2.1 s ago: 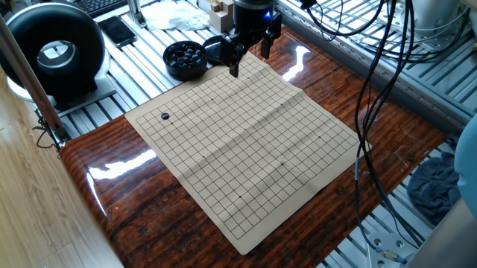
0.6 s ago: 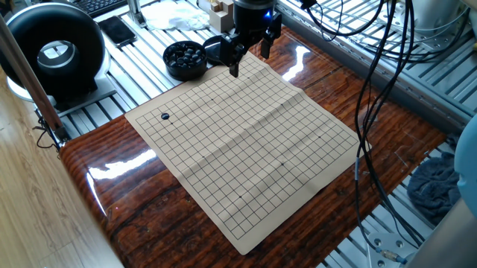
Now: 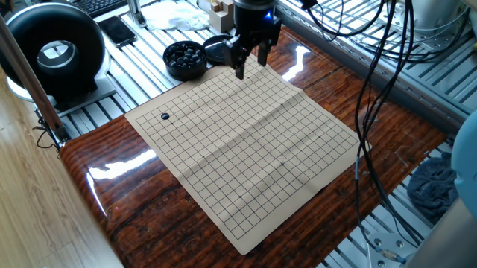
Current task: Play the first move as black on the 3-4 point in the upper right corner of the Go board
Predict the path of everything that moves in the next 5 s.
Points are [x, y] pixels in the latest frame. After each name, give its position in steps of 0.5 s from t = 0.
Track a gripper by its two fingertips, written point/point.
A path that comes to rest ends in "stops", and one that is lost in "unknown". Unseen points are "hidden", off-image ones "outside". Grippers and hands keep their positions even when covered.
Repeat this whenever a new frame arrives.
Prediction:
gripper: [250, 74]/[251, 74] [254, 78]/[254, 78] [255, 78]/[256, 78] [252, 78]/[253, 78] [246, 71]/[246, 71] [241, 61]/[242, 60] [226, 48]/[227, 48] [222, 45]/[223, 45] [221, 43]/[222, 43] [207, 34]/[207, 34] [194, 25]/[194, 25]

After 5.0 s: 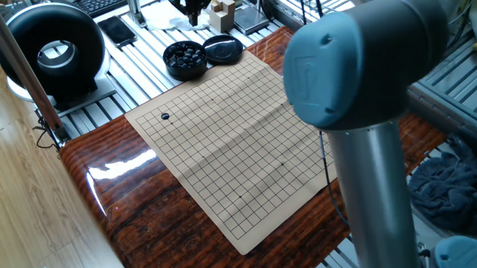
gripper: [192, 26]/[193, 26] [189, 33]/[189, 33] [183, 36]/[183, 36] [177, 39]/[179, 38] [174, 44]/[178, 41] [177, 43]/[177, 43] [185, 46]/[186, 46] [192, 50]/[192, 50] [181, 48]/[184, 47] [169, 49]/[174, 46] [167, 54]/[172, 51]

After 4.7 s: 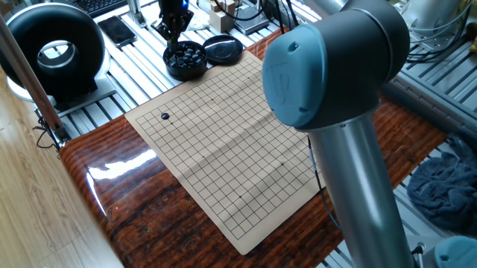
gripper: [168, 49]/[173, 47] [167, 55]/[173, 52] [169, 59]/[174, 56] [170, 61]/[175, 58] [168, 62]/[173, 59] [168, 63]/[173, 60] stops

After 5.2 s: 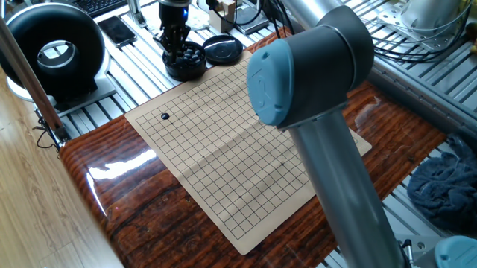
gripper: [169, 63]/[172, 62] [172, 63]/[176, 60] [174, 61]/[179, 59] [176, 59]/[181, 56] [175, 60]/[180, 57] [174, 62]/[178, 59] [173, 65]/[180, 60] [179, 64]/[183, 58] [180, 64]/[183, 58] [179, 67]/[181, 62] [179, 68]/[181, 63]

